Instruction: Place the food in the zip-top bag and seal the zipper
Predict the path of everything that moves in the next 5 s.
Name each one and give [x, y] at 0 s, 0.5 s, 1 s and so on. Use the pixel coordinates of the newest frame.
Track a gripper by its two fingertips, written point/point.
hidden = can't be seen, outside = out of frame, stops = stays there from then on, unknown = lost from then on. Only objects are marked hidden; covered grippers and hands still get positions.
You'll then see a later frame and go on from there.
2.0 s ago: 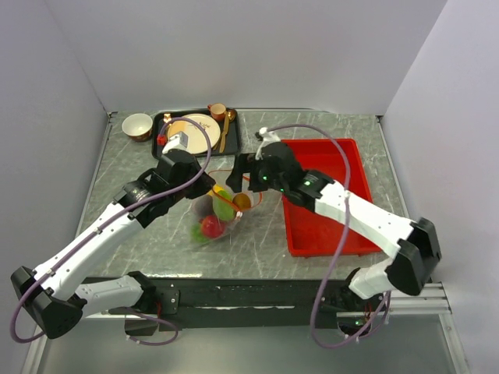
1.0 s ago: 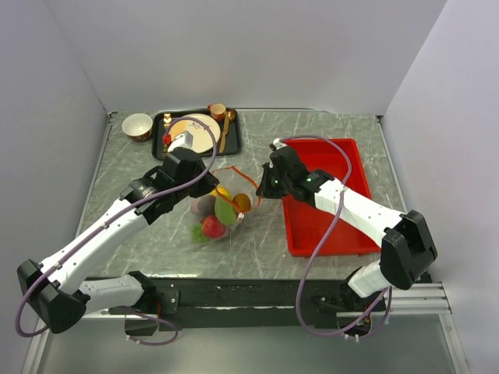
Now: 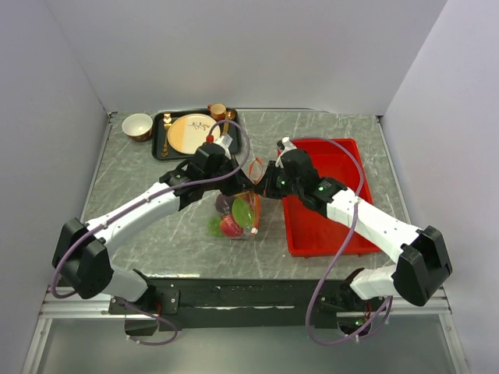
clear zip-top bag with orange zipper: [236, 206] [237, 206] [238, 205] [238, 202] [238, 201] [238, 201] [239, 201] [240, 201] [242, 201] [244, 202] [248, 203]
green starfruit: [242, 213] [242, 212] [244, 211] [242, 208] [241, 207] [241, 207] [242, 207] [244, 207] [246, 207] [251, 209] [258, 211]
red apple: [231, 226] [232, 225] [233, 225] [232, 223] [233, 223] [233, 223] [234, 222] [236, 222] [238, 222] [239, 221] [242, 220]
brown kiwi: [249, 190] [250, 189] [251, 188] [249, 184] [248, 184] [248, 184] [250, 184] [252, 184] [255, 185] [258, 187] [264, 190]
dark purple fruit: [225, 203] [225, 203] [226, 203] [223, 201] [223, 201] [223, 201] [224, 200] [227, 200] [229, 200] [232, 201] [238, 202]
robot's left gripper: [255, 187]/[255, 187] [246, 190]/[262, 183] [224, 203]/[242, 198] [231, 236]/[254, 242] [221, 231]/[243, 230] [215, 208]/[234, 202] [237, 227]/[244, 214] [248, 234]/[251, 217] [248, 231]/[249, 216] [250, 226]/[251, 217] [258, 225]/[258, 225]
robot's right gripper: [254, 189]/[254, 189] [259, 188]/[259, 188] [264, 190]/[264, 190] [262, 184]/[262, 184] [261, 184]/[261, 184] [262, 185]/[262, 185] [265, 185]/[265, 185] [268, 184]/[268, 184] [269, 186]/[269, 186] [269, 187]/[269, 187] [275, 193]/[275, 193]

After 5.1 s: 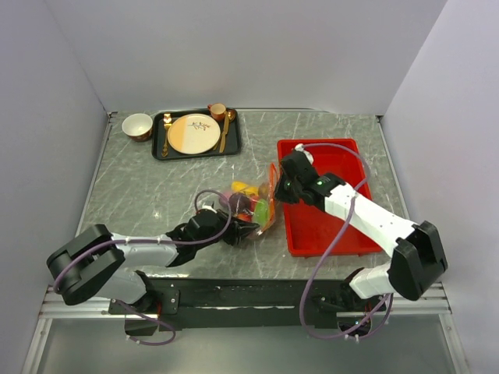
clear zip-top bag with orange zipper: [249, 203] [227, 200] [222, 198] stops
green starfruit: [260, 212] [238, 209] [234, 208] [234, 207] stops
red apple: [242, 220] [216, 216] [212, 215] [213, 215] [214, 215] [214, 214] stops
brown kiwi: [265, 191] [247, 189] [241, 188] stops
yellow corn cob: [246, 189] [228, 184] [220, 183] [217, 183] stops
dark purple fruit: [239, 203] [218, 196] [212, 196] stops
robot's left gripper: [257, 224]/[257, 224] [230, 221]/[230, 221] [224, 223]/[224, 223] [230, 219]/[230, 219] [233, 218]/[233, 218] [234, 218]/[234, 218] [235, 218]/[235, 218] [236, 218]/[236, 218] [237, 217]/[237, 217] [237, 218]/[237, 218] [238, 222]/[239, 219]
robot's right gripper: [274, 196]/[274, 196] [257, 198]/[257, 198] [245, 192]/[254, 194] [253, 208]/[267, 214] [241, 225]/[249, 228] [240, 225]/[242, 226] [238, 224]/[242, 226] [238, 224]/[242, 226] [239, 224]/[241, 225] [242, 225]/[243, 225] [244, 220]/[245, 221]

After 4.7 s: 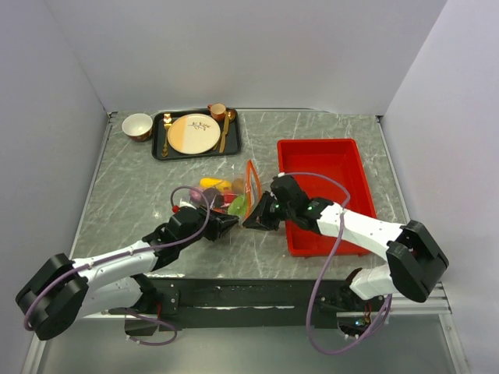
robot's left gripper: [236, 220]/[237, 217] [240, 224]/[241, 220] [241, 224]/[242, 218] [238, 223]/[239, 214] [241, 220]/[242, 215] [240, 218]/[240, 218] [240, 220]/[240, 220] [244, 224]/[244, 224] [241, 225]/[241, 225] [238, 226]/[238, 226] [232, 226]/[232, 226]
robot's right gripper: [244, 224]/[245, 224] [245, 220]/[246, 220] [246, 217]/[247, 218] [245, 217]/[246, 218] [245, 219]/[245, 220] [245, 221]/[246, 221] [244, 221]/[245, 221] [249, 219]/[249, 219] [250, 216]/[250, 216] [251, 209]/[252, 209] [254, 206]/[254, 206]

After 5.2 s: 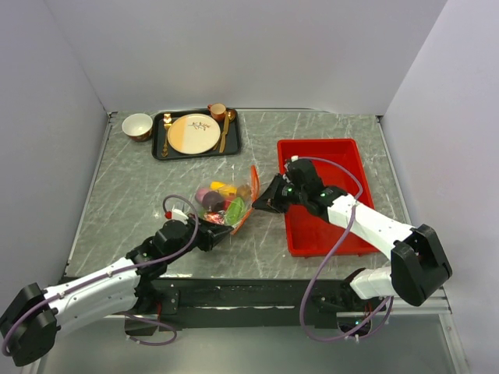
clear zip-top bag with orange zipper: [224, 201] [224, 201] [222, 203] [221, 203] [220, 203] [218, 203] [219, 203] [222, 204] [228, 211] stops
green starfruit: [235, 210] [232, 208] [230, 208] [228, 210] [225, 210] [224, 210] [226, 209] [229, 211] [238, 219] stops
red apple: [214, 217] [210, 217] [207, 216] [204, 216] [202, 216] [201, 216] [202, 215] [205, 216] [211, 224] stops
robot's left gripper: [231, 227]/[231, 227] [227, 220]/[227, 220] [221, 221]/[221, 221] [217, 221]/[217, 221] [213, 222]/[213, 222] [212, 224]/[212, 224] [215, 223]/[215, 223] [220, 225]/[220, 225] [216, 233]/[225, 219] [210, 217]/[225, 202] [199, 173]/[224, 167]
robot's right gripper: [254, 204]/[255, 205] [255, 200]/[256, 200] [257, 197]/[257, 197] [259, 193]/[259, 193] [261, 186]/[261, 186] [264, 179]/[264, 179] [266, 174]/[267, 174] [264, 171]/[264, 172] [266, 162]/[280, 170] [295, 159]/[314, 170] [334, 174]/[356, 187]

